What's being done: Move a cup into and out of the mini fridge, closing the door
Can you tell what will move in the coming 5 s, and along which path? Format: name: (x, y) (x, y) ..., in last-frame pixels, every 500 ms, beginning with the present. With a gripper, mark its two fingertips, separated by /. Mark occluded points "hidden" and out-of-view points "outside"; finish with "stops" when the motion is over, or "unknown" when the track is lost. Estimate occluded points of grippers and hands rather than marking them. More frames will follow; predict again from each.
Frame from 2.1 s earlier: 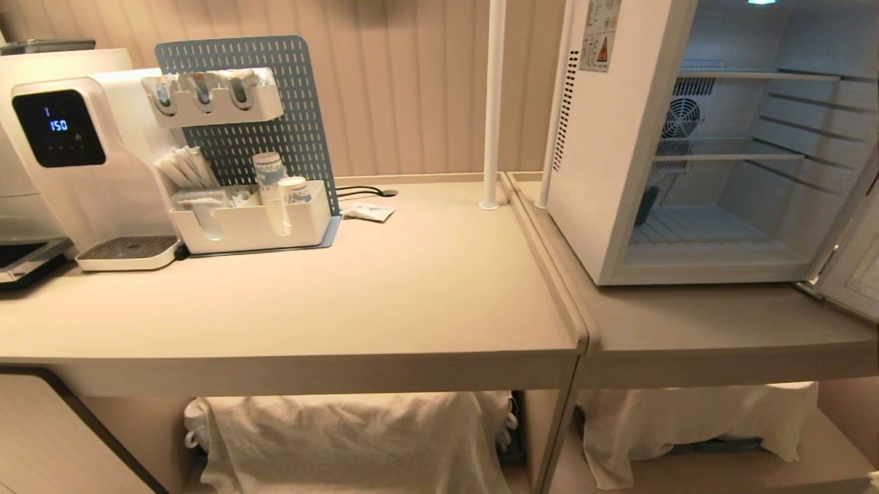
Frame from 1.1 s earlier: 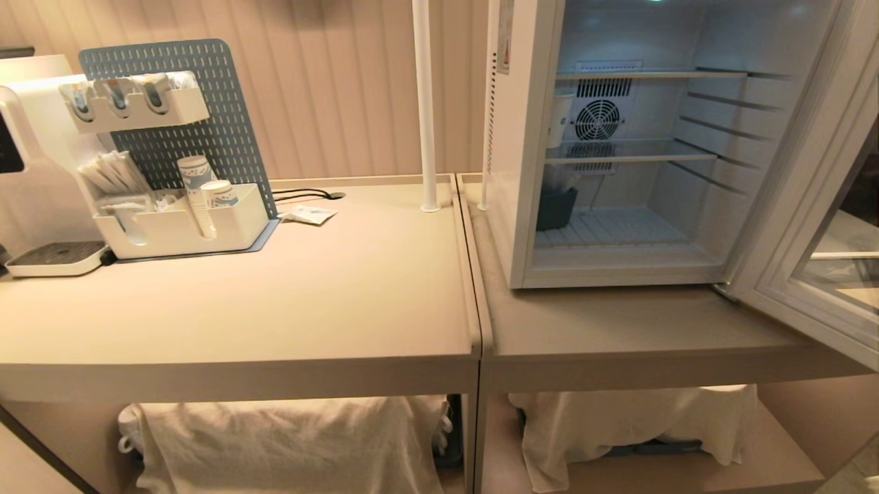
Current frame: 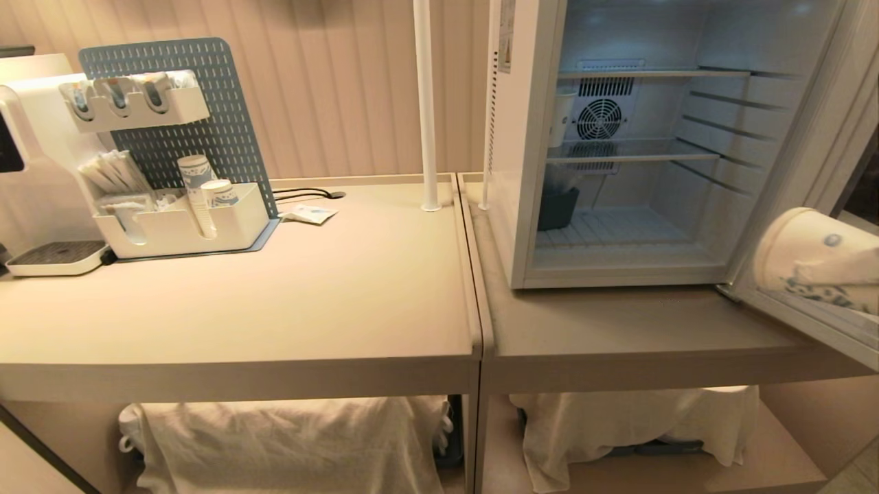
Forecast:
white paper cup: (825, 261) (704, 233) (657, 202) (648, 189) (641, 197) (634, 210) (626, 208) (620, 203) (614, 209) stops
robot's right gripper: (799, 283)/(839, 284) (655, 239)/(681, 240) (638, 219)/(663, 219) (629, 203)/(653, 200) (622, 217)/(645, 214) (617, 226)/(640, 223) (610, 223)/(632, 219) (602, 215)/(629, 210) (595, 225)/(632, 219) (611, 215)/(655, 209) (672, 213)/(699, 211)

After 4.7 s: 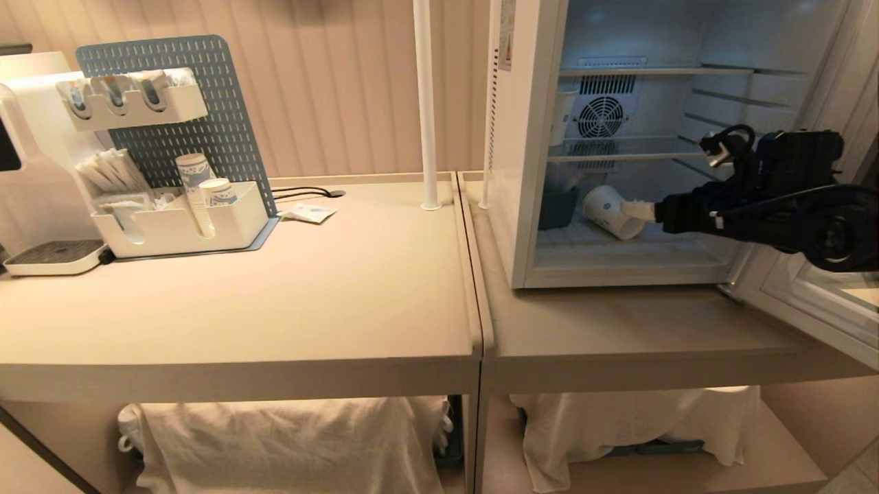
white paper cup: (613, 213) (613, 213) (613, 213) (613, 213) (613, 213) (604, 206) (593, 196) (581, 187) (566, 181) (526, 181) (485, 183)
white-framed glass fridge door: (825, 199) (825, 199) (825, 199) (825, 199) (825, 199) (824, 184) (823, 164) (818, 147) (800, 143) (766, 141) (717, 141)
robot's right gripper: (624, 212)/(668, 207) (722, 222)/(733, 221) outside outside outside outside stops

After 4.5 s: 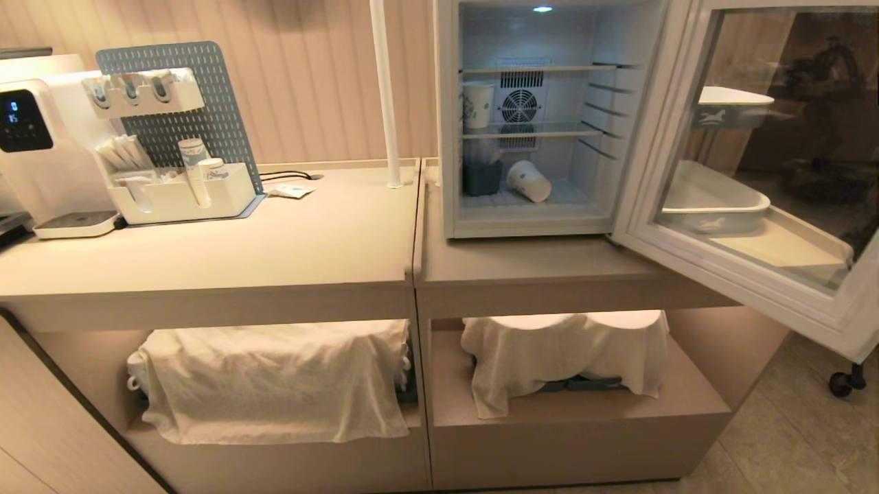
white paper cup: (529, 181) (488, 183) (450, 184) (432, 184) (414, 184) stops
white-framed glass fridge door: (769, 141) (720, 141) (674, 140) (650, 140) (625, 140) (622, 140) (625, 139) (627, 139) (620, 139) (608, 140) (522, 140)
robot's right gripper: outside outside outside outside outside outside (839, 137)/(842, 137) (772, 149)/(775, 149) (718, 162)/(720, 162) (679, 161)/(681, 160) (536, 171)/(538, 171)

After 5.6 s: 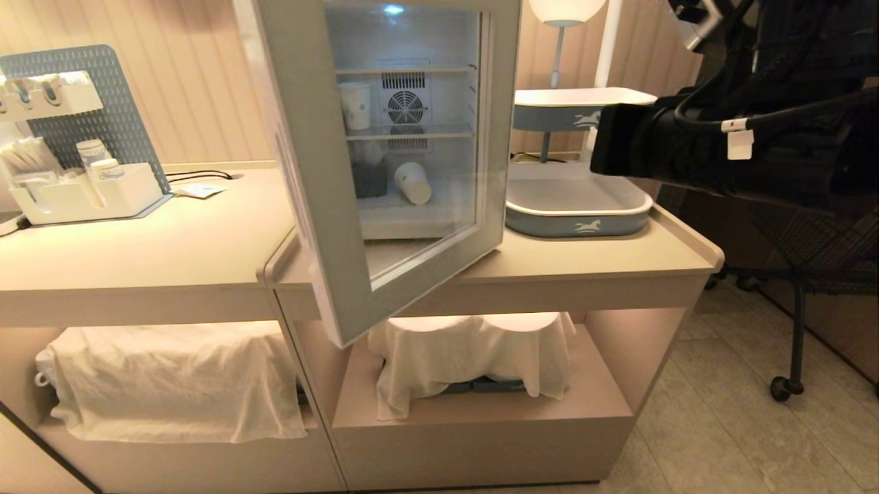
white-framed glass fridge door: (397, 132) (383, 126) (382, 122) (383, 121) (383, 121) (383, 121) (383, 121) (383, 121) (385, 120) stops
robot's right gripper: (593, 147)/(595, 147) (609, 135)/(611, 136) (557, 96)/(559, 96) (470, 130)/(472, 130) (456, 173)/(458, 173) (470, 188)/(471, 188) (476, 200)/(477, 200) (477, 206)/(479, 206) (493, 218)/(494, 218) (500, 222)/(501, 222) (577, 213)/(578, 213)

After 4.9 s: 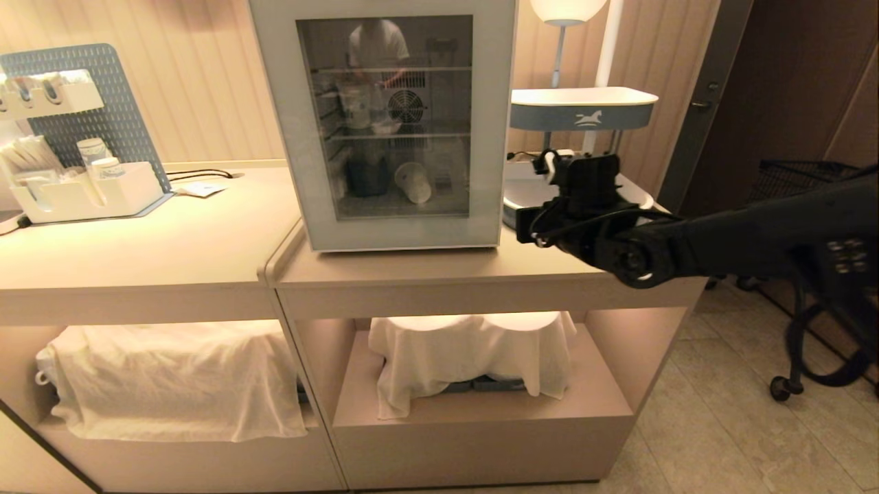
robot's right gripper: (540, 216)/(541, 216) (762, 250)/(764, 249) outside stops

